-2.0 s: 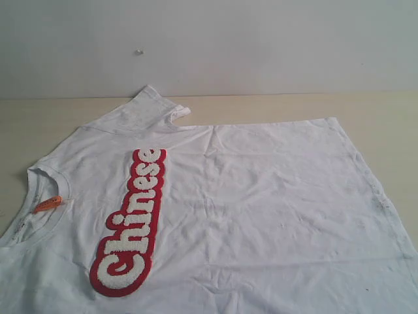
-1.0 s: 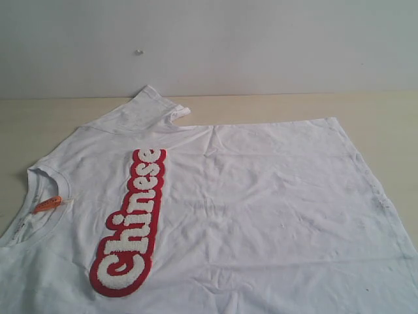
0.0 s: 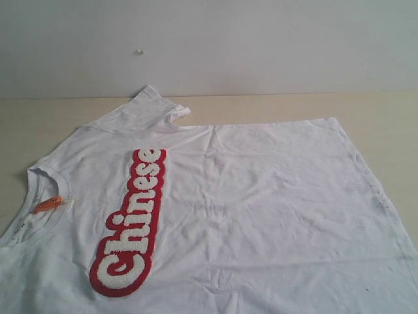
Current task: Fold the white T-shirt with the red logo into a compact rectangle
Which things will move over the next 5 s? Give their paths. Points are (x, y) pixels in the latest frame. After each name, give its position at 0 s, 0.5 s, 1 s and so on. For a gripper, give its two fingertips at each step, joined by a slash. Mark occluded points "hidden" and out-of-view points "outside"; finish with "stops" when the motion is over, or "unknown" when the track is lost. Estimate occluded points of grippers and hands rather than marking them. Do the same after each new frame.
robot's left gripper: outside outside (36, 223)/(36, 224) (20, 191)/(15, 260) (34, 175)/(16, 246) (35, 159)/(3, 228) (43, 161)/(13, 223) (54, 175)/(25, 231) (55, 190)/(24, 242) (50, 197)/(19, 249) (49, 206)/(16, 257)
robot's right gripper: outside outside (374, 167)/(374, 166) (368, 165)/(368, 164) (367, 164)/(367, 164) (360, 160)/(360, 160) (359, 159)/(359, 159) (356, 156)/(356, 156) stops

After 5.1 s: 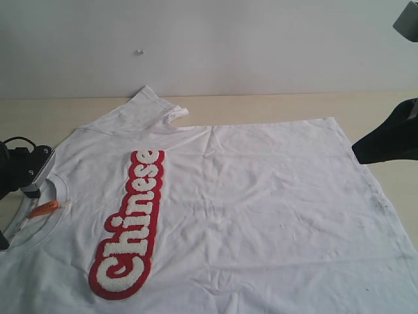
robot's right gripper: (355, 156)/(355, 156) (355, 156)/(355, 156) (352, 144)/(353, 144) (342, 165)/(385, 124) (370, 183)/(395, 119) (393, 197)/(407, 130) (383, 197)/(384, 135) (367, 151)/(380, 99) (361, 152)/(378, 105) (406, 181)/(394, 140) (391, 194)/(375, 155)

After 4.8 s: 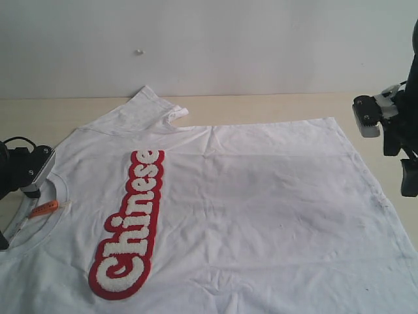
robot's left gripper: (49, 206)/(15, 257) (49, 206)/(15, 257) (49, 206)/(15, 257) (49, 206)/(15, 257) (49, 206)/(15, 257) (49, 206)/(15, 257) (49, 206)/(15, 257) (49, 206)/(15, 257) (49, 206)/(15, 257) (49, 206)/(15, 257) (36, 226)/(34, 229)
robot's right gripper: (409, 195)/(393, 155) (380, 205)/(367, 165) (380, 206)/(366, 163) (378, 214)/(364, 172) (390, 215)/(367, 172) stops

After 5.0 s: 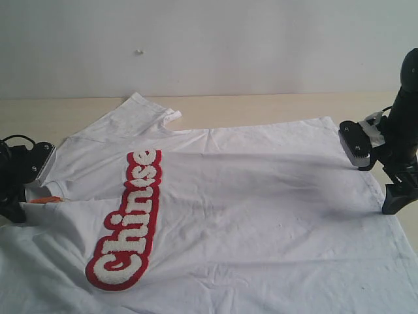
white T-shirt with red logo: (203, 219) (203, 219) (203, 219) (203, 219) (202, 218) (202, 218) (199, 214) (185, 193) (171, 153) (171, 114) (167, 105)
robot's left gripper: (36, 226)/(34, 229) (36, 226)/(34, 229) (36, 226)/(34, 229) (36, 226)/(34, 229) (36, 226)/(34, 229) (38, 225)/(36, 229) (40, 225)/(38, 229) (29, 146)/(29, 150) outside outside outside
robot's right gripper: (389, 215)/(366, 172) (389, 215)/(366, 172) (389, 215)/(366, 172) (388, 214)/(366, 171) (376, 193)/(375, 190) (376, 193)/(375, 190) (372, 191)/(372, 188) (387, 133)/(388, 130) (406, 74)/(407, 70) (415, 37)/(417, 32) outside

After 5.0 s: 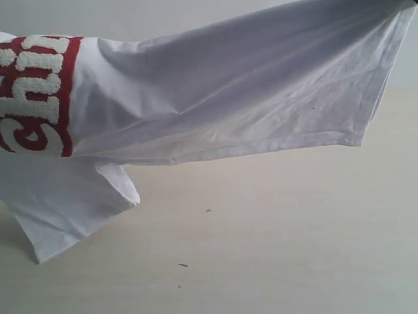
white T-shirt with red logo: (167, 105) (160, 113) (160, 142) (147, 150) (138, 147) (138, 147) (137, 148) (131, 160) (119, 185) (113, 190) (113, 188)
robot's left gripper: outside outside outside (4, 93)/(8, 98) outside (78, 135)/(79, 135) (122, 204)/(122, 204) (95, 247)/(95, 247) (42, 302)/(42, 303) (99, 192)/(99, 192) (99, 127)/(99, 127)
robot's right gripper: outside (404, 8)/(406, 4) (371, 127)/(373, 125) (342, 76)/(347, 71) (340, 48)/(348, 44) (330, 82)/(331, 81) (330, 73)/(330, 73) (327, 72)/(327, 72) (313, 74)/(313, 73) (313, 72)/(313, 72) (315, 67)/(316, 67)

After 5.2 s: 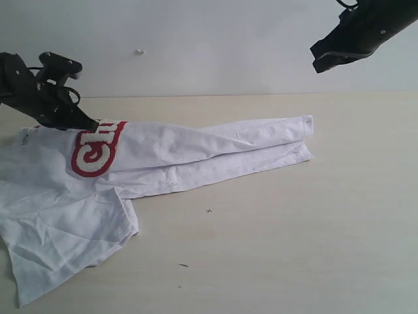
white T-shirt with red logo: (114, 186) (114, 186) (107, 188) (107, 214) (108, 214) (117, 207) (125, 201) (121, 198) stops
robot's left gripper: (96, 124)/(97, 125) (133, 170)/(133, 171) (117, 239)/(117, 239) (66, 215)/(67, 215) (70, 191)/(70, 191) (72, 189)/(72, 190) (76, 166)/(76, 166) (81, 124)/(81, 125) (83, 165)/(83, 166) (79, 222)/(80, 222) (70, 198)/(70, 198)
robot's right gripper: (315, 68)/(315, 67) (315, 127)/(319, 125) (303, 114)/(303, 114) (274, 146)/(279, 135) (291, 159)/(294, 145) (295, 160)/(296, 159) (278, 103)/(279, 102) (271, 80)/(280, 65) (268, 109)/(269, 109) (288, 169)/(288, 169) (303, 189)/(303, 189)

